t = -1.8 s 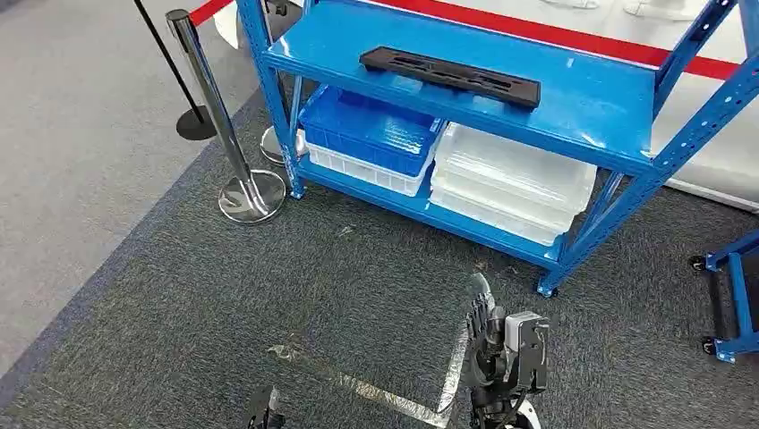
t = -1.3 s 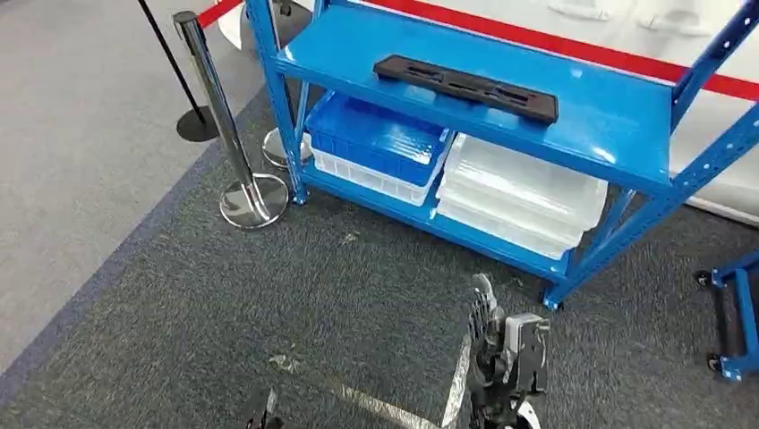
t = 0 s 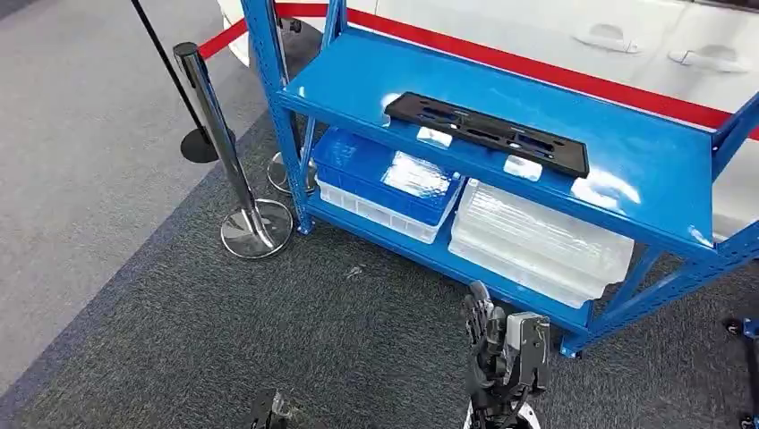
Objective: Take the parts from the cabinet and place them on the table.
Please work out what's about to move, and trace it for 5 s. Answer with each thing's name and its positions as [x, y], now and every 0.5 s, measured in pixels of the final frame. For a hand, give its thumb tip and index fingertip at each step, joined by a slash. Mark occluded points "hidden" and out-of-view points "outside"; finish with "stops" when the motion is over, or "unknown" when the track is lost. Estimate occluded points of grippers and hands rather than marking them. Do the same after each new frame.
black plastic license plate bracket: [486, 134] [481, 149] [477, 163] [472, 178] [487, 200] [489, 220] [497, 244] [485, 258] [455, 254] [407, 246] [405, 245]
right robot hand: [496, 313]/[477, 283] [494, 313]/[475, 285] [493, 314]/[474, 286] [491, 314]/[472, 288] [488, 315]/[468, 288] [478, 316]/[458, 289] [465, 318]/[445, 288] [464, 320]/[440, 287] [464, 320]/[436, 283] [456, 320]/[427, 279] [408, 324]/[378, 265]
left robot hand: [257, 423]/[279, 393] [259, 424]/[280, 394] [260, 425]/[281, 395] [261, 425]/[282, 396] [260, 424]/[282, 394] [262, 424]/[284, 395] [264, 424]/[285, 397] [266, 424]/[289, 396] [268, 423]/[293, 397] [273, 424]/[297, 398] [275, 419]/[300, 392]

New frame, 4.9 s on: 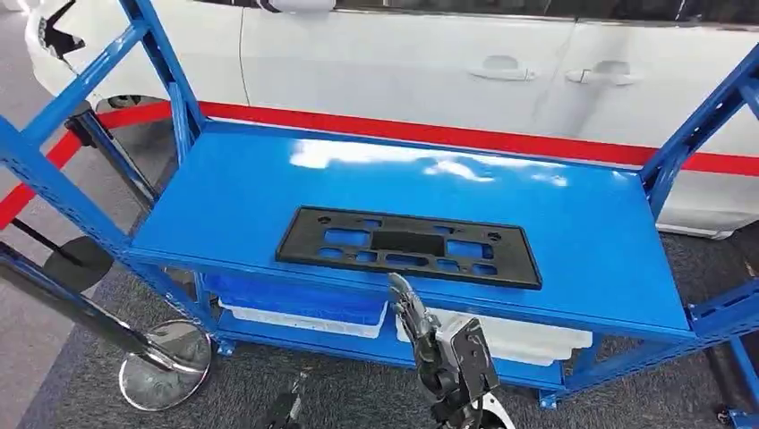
black plastic license plate bracket: [409, 247] [393, 242] [391, 242] [389, 242] [387, 241] [390, 243] [393, 246] [384, 246] [375, 245] [379, 244] [372, 243]
right robot hand: [425, 326]/[394, 275] [344, 313]/[320, 234] [286, 292]/[286, 219] [280, 265]/[315, 200] [303, 255]/[346, 194] [317, 260]/[355, 199] [312, 264]/[351, 198] [301, 270]/[342, 193] [291, 277]/[333, 188] [295, 276]/[339, 188] [298, 273]/[345, 182]
left robot hand: [273, 422]/[298, 396] [282, 410]/[310, 380] [292, 404]/[321, 379] [297, 403]/[329, 379] [299, 403]/[330, 378] [301, 405]/[331, 383] [298, 406]/[327, 384] [294, 415]/[322, 393] [290, 425]/[315, 405] [284, 425]/[309, 407] [280, 425]/[305, 409]

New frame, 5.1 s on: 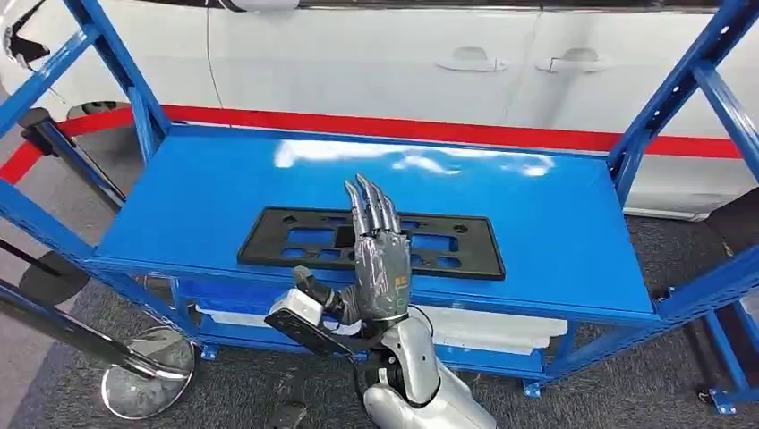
black plastic license plate bracket: [371, 243] [364, 242] [366, 241] [362, 240] [353, 239] [357, 239] [361, 238] [355, 239] [358, 239] [359, 246] [352, 249]
right robot hand: [299, 273]/[346, 181] [295, 270]/[347, 181] [303, 277]/[337, 191] [316, 291]/[322, 209] [325, 298]/[319, 220] [337, 297]/[327, 225] [350, 296]/[334, 230] [380, 292]/[366, 231] [403, 286]/[394, 237] [410, 284]/[402, 241] [409, 281]/[400, 238]
left robot hand: [280, 425]/[305, 409] [284, 426]/[311, 410] stops

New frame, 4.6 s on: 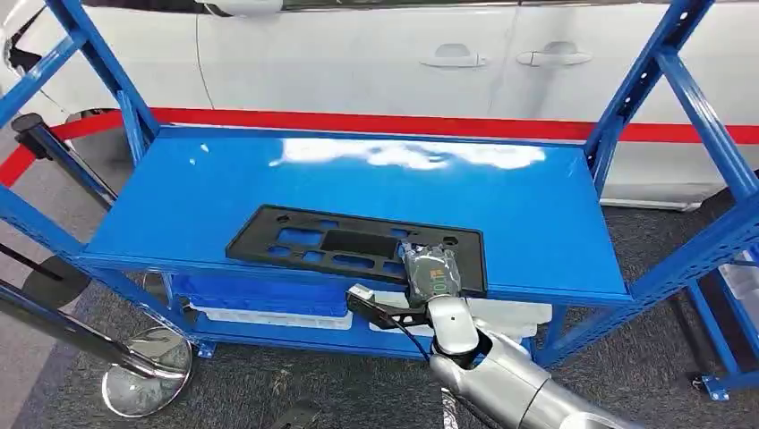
black plastic license plate bracket: [358, 249] [350, 249] [342, 204] [320, 164] [302, 140] [306, 180] [308, 203] [305, 211] [294, 215] [279, 218] [270, 219]
right robot hand: [410, 284]/[402, 242] [408, 280]/[400, 237] [410, 247]/[401, 199] [421, 232]/[427, 171] [439, 224]/[460, 152] [512, 273]/[546, 181] [557, 305]/[586, 206] [563, 315]/[582, 219] [541, 314]/[550, 221] [510, 308]/[503, 221] [494, 307]/[479, 222]

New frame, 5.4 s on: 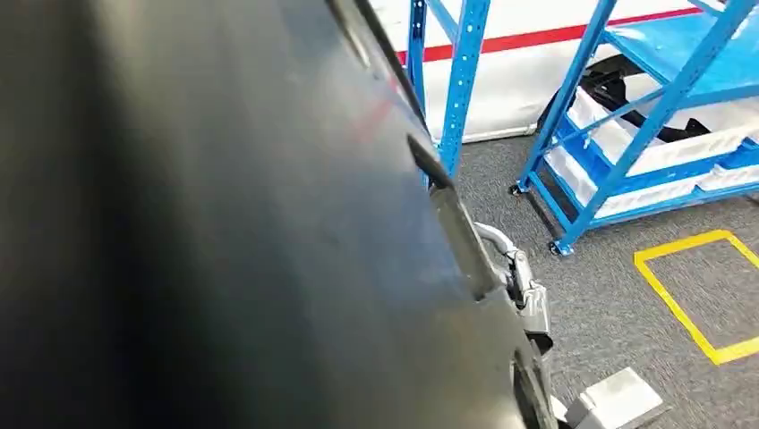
black plastic license plate bracket: [267, 219] [255, 225] [243, 231] [243, 231] [237, 231] [267, 231] [486, 136] [546, 161] [605, 186] [627, 200] [625, 207]
right robot hand: [489, 308]/[472, 224] [465, 299]/[445, 218] [448, 290]/[434, 211] [441, 290]/[429, 211] [429, 284]/[408, 205] [445, 302]/[415, 231] [382, 251]/[362, 235] [434, 256]/[412, 242] [487, 261]/[462, 248] [505, 265]/[480, 253] [501, 269]/[475, 256]
left robot hand: outside outside outside outside outside outside outside outside [237, 427]/[255, 411] [242, 425]/[261, 405] [251, 423]/[272, 395]

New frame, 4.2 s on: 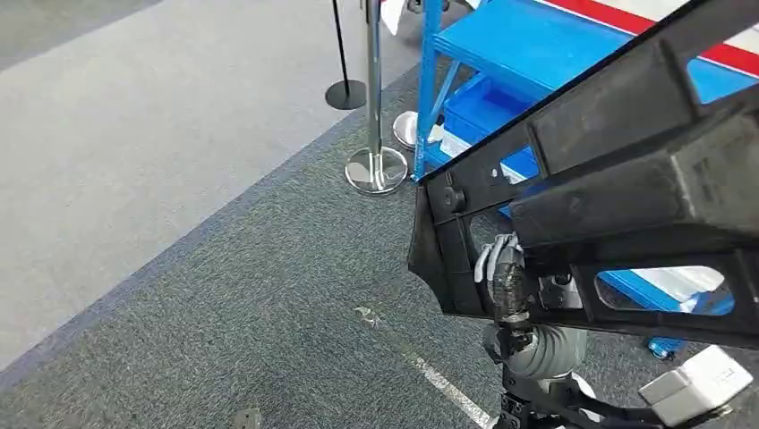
black plastic license plate bracket: [629, 196] [626, 203] [624, 210] [625, 219] [630, 228] [634, 237] [634, 237] [630, 237] [626, 237] [621, 238] [618, 237]
right robot hand: [508, 263]/[483, 251] [504, 267]/[478, 254] [500, 271]/[473, 257] [502, 278]/[475, 263] [508, 286]/[481, 270] [514, 294]/[487, 277] [515, 294]/[485, 275] [506, 294]/[480, 275] [503, 295]/[476, 277] stops
left robot hand: [237, 427]/[255, 411] [246, 424]/[265, 401] [254, 422]/[276, 391] [260, 421]/[282, 388] [263, 421]/[285, 388] [267, 422]/[288, 389] [263, 423]/[286, 396] [255, 422]/[277, 394] [253, 423]/[275, 395] [257, 424]/[279, 398] [263, 424]/[286, 398]

